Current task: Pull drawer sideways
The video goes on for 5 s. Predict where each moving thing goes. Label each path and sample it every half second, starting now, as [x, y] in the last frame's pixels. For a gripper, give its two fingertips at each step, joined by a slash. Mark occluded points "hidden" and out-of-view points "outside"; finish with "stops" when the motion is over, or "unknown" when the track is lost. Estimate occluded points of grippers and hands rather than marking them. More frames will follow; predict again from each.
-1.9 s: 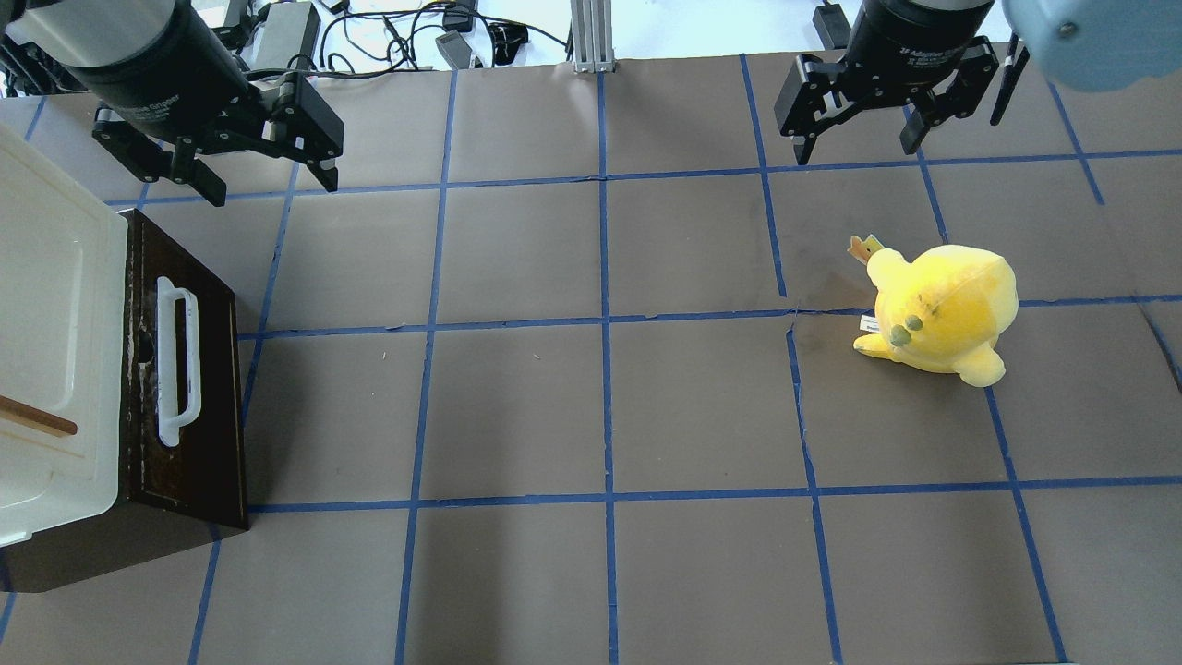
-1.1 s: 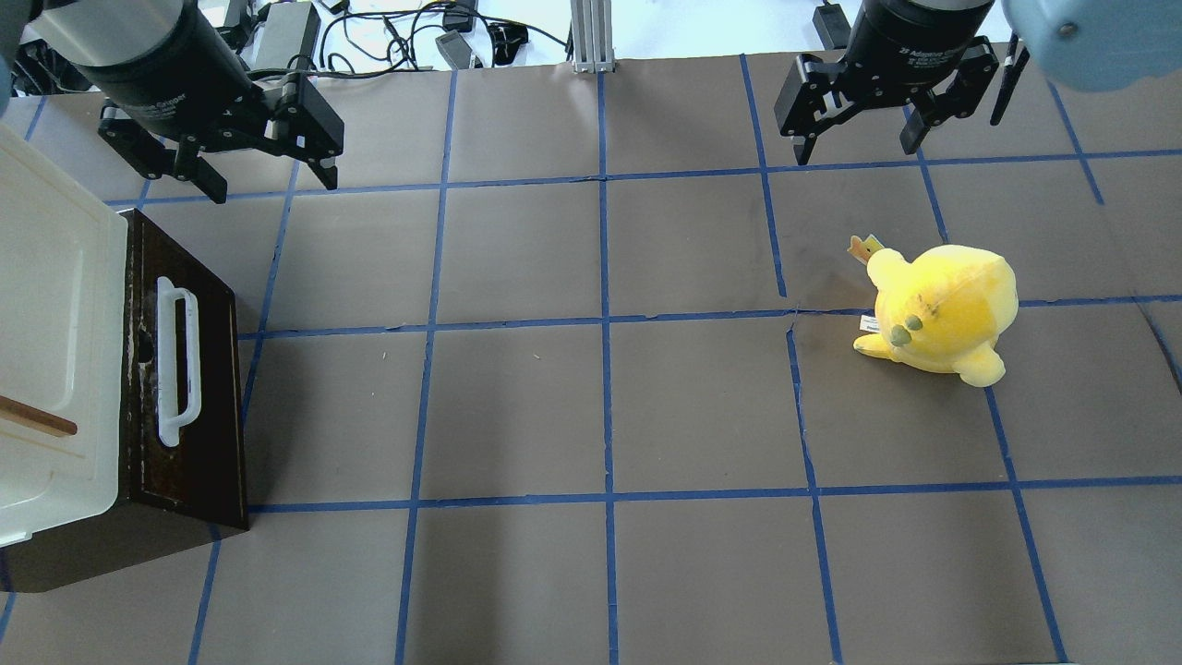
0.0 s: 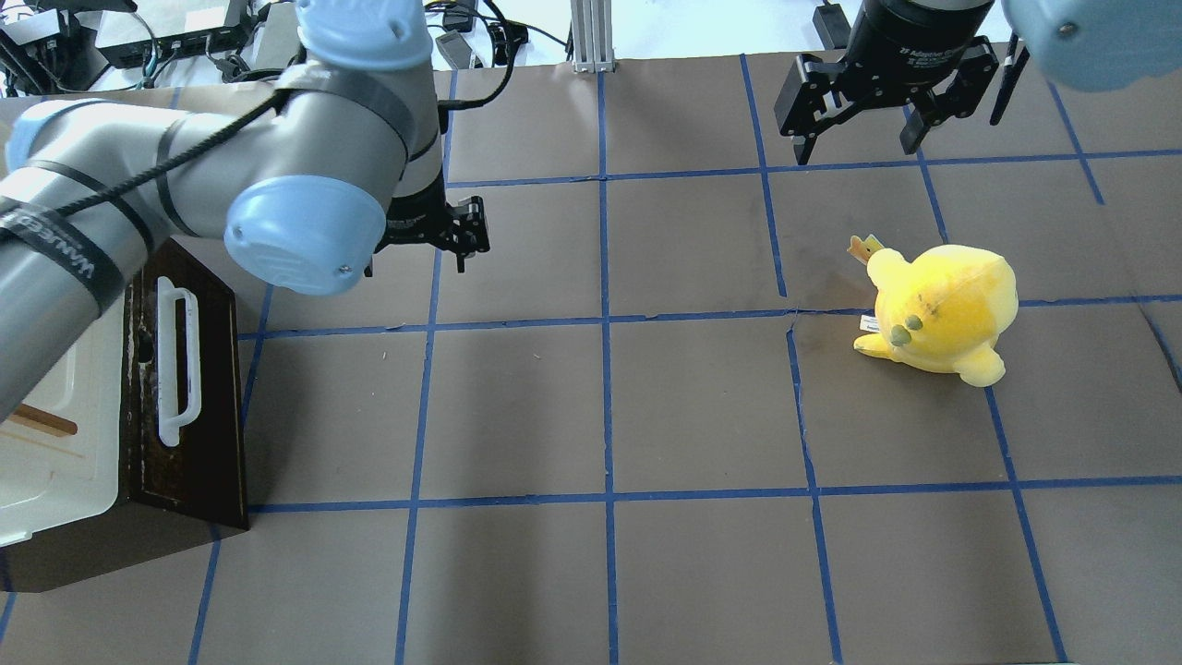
robot's left gripper: [371, 280]/[454, 276] [307, 321]/[384, 329] [268, 304]/[335, 330] [223, 304]/[288, 336] [196, 290]/[256, 332] [163, 304]/[223, 347] [157, 308]/[217, 351] [157, 313]/[208, 348] [161, 316]/[207, 348] [167, 325]/[199, 348] [166, 325]/[197, 347]

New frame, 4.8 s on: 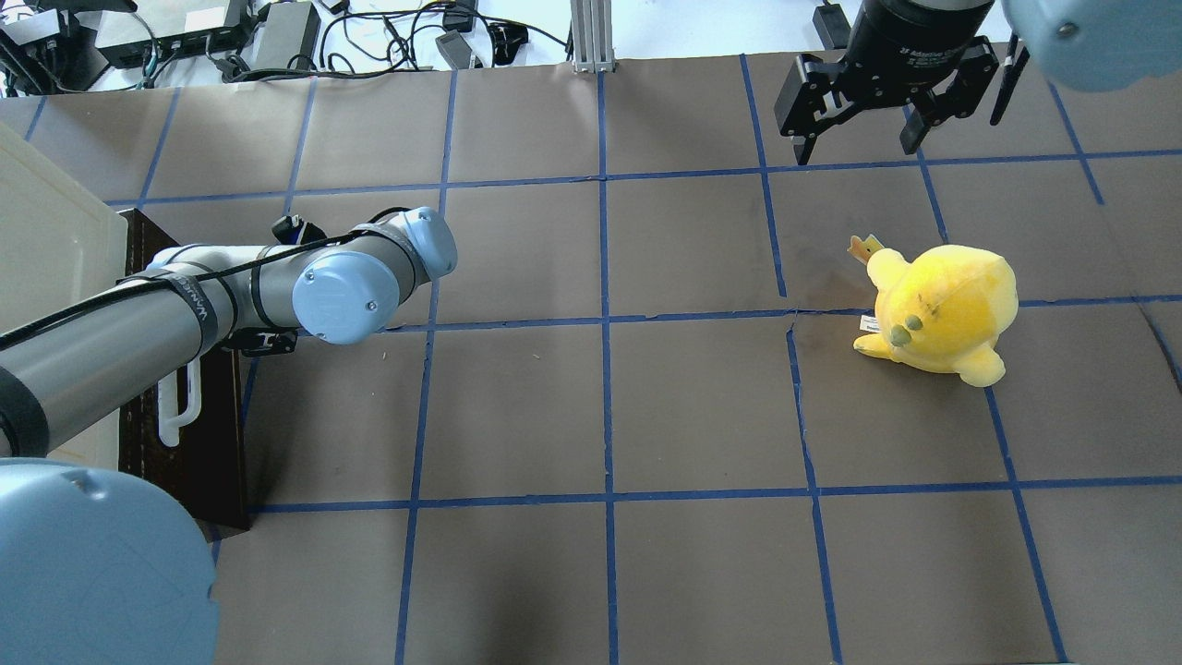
dark wooden drawer with white handle: [126, 366] [126, 366] [126, 366] [126, 366] [126, 366] [126, 366] [126, 364] [127, 362] [132, 360] [150, 358] [172, 356]
robot's left gripper: [166, 325]/[198, 347] [168, 326]/[194, 344] [168, 325]/[192, 342] [168, 325]/[192, 341] [171, 327]/[189, 340] [172, 327]/[188, 338] [172, 322]/[188, 333] [176, 317]/[191, 328] [185, 315]/[200, 326] [206, 309]/[222, 320] [234, 302]/[249, 312]

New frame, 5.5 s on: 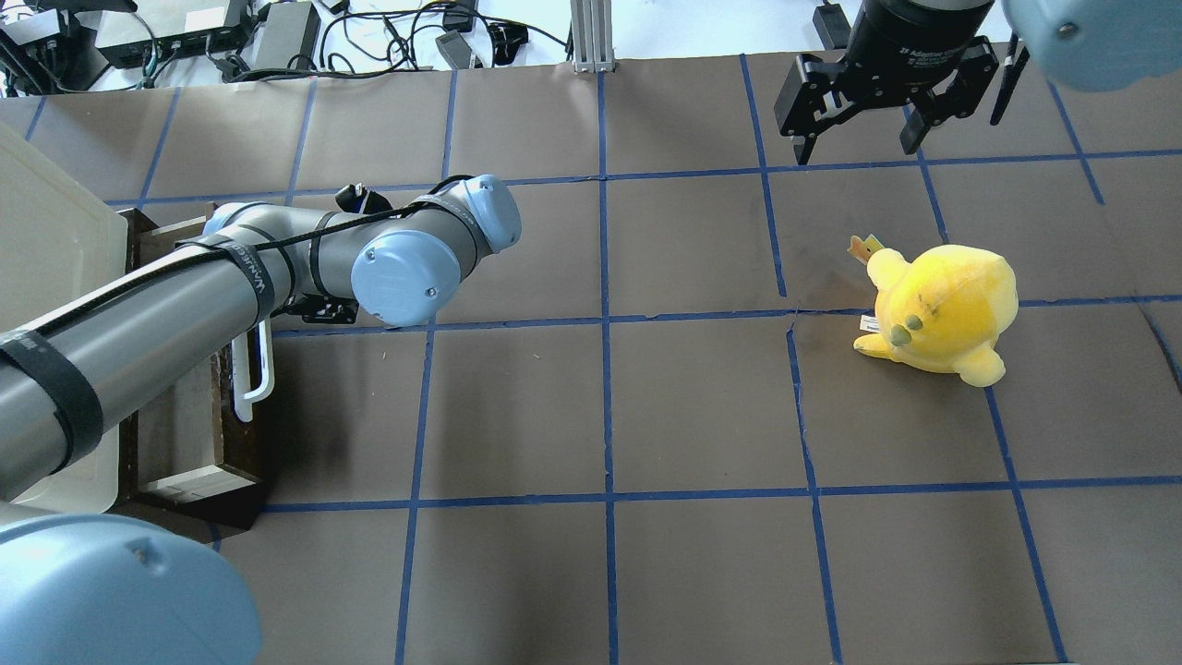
robot's left gripper: [246, 302]/[261, 312] [260, 295]/[276, 305] [257, 295]/[283, 312] [271, 261]/[333, 299] [356, 221]/[434, 245] [390, 197]/[478, 211] [330, 204]/[431, 207] [254, 229]/[357, 217] [255, 228]/[354, 214] [222, 211]/[325, 202] [222, 205]/[325, 193]

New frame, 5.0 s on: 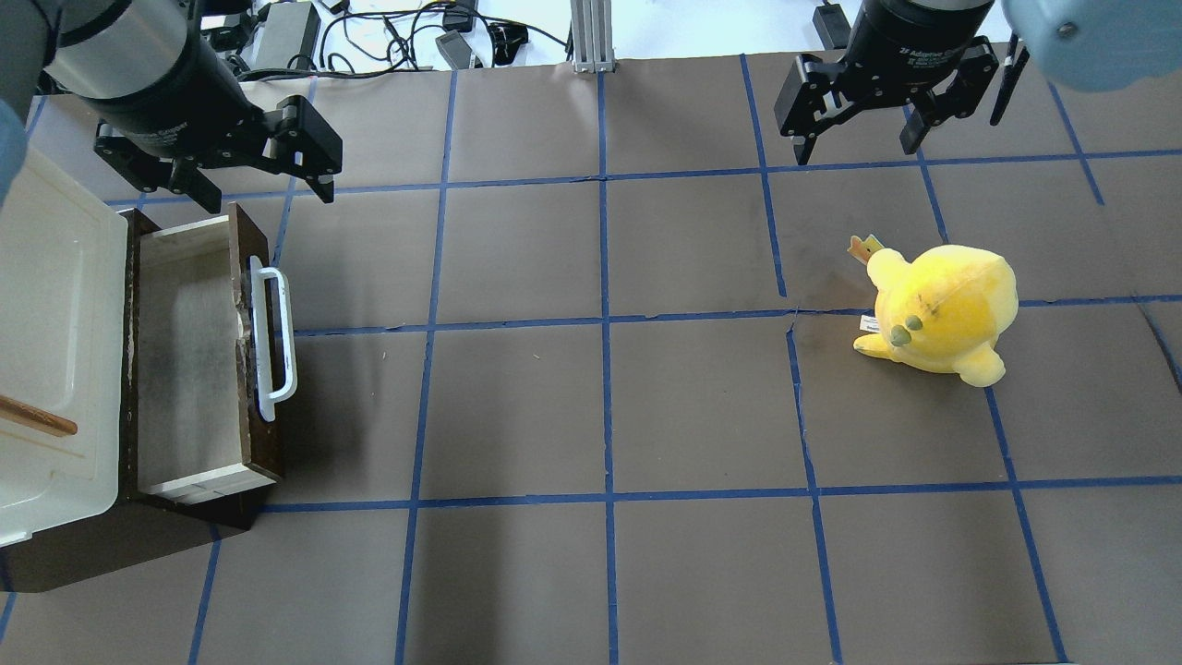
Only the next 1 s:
robot's left gripper: [224, 206]/[326, 194] [204, 184]/[304, 169] [220, 203]/[320, 190]

